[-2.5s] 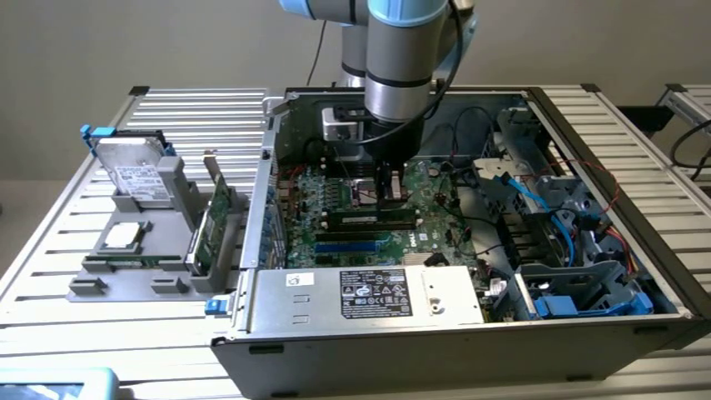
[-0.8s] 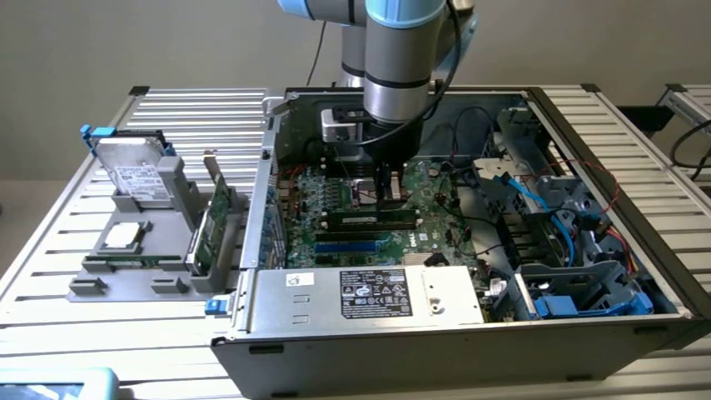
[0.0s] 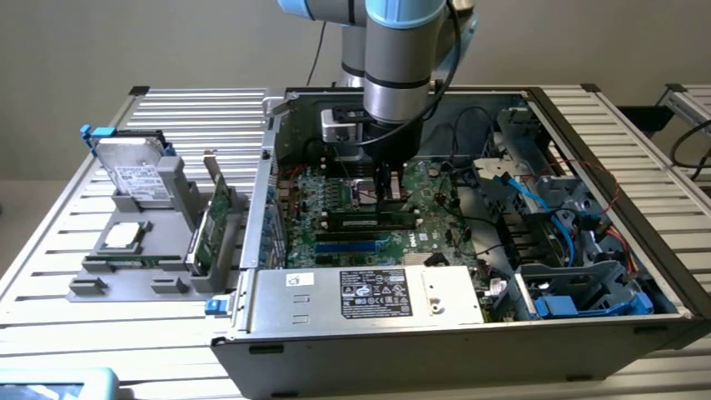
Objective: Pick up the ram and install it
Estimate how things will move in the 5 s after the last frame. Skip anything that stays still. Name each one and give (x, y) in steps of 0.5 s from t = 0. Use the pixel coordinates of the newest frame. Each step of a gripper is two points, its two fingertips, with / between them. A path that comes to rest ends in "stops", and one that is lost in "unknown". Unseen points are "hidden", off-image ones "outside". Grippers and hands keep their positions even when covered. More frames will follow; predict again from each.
gripper: (382, 216)/(383, 220) (382, 214)/(383, 219) (388, 208)/(390, 214) (393, 204)/(394, 210) (398, 204)/(399, 209) (399, 204)/(401, 209) (399, 204)/(401, 209) (399, 204)/(401, 209) (400, 206)/(400, 207) (402, 208)/(402, 208) (403, 211)/(404, 211)

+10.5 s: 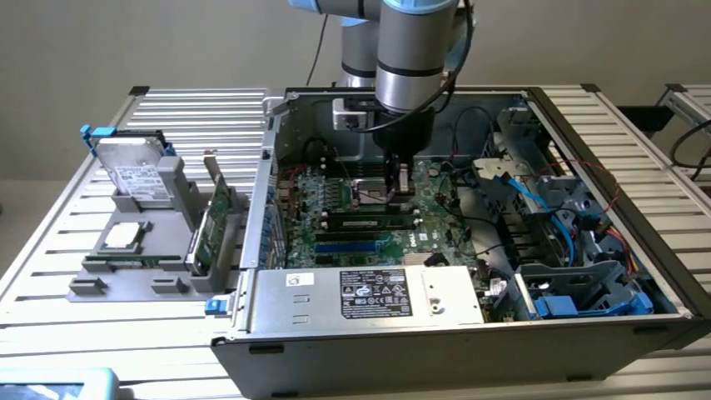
gripper: (392, 213)/(392, 213) (381, 214)/(381, 214) (367, 214)/(367, 214) (354, 215)/(354, 215) stops

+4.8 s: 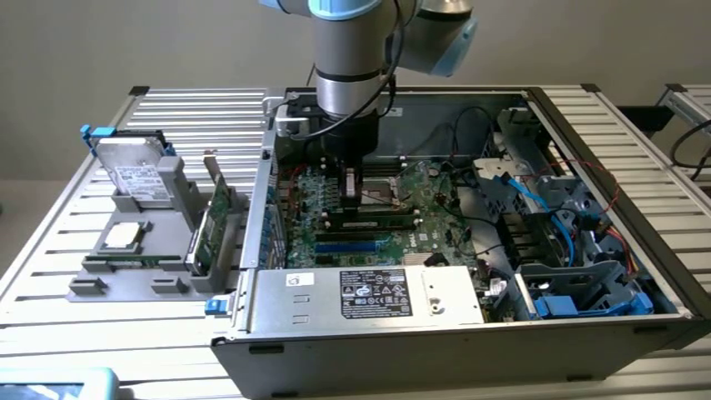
gripper: (350, 218)/(350, 218) (350, 211)/(350, 211) (356, 209)/(356, 210) (365, 209)/(365, 209) (372, 209)/(372, 209) stops

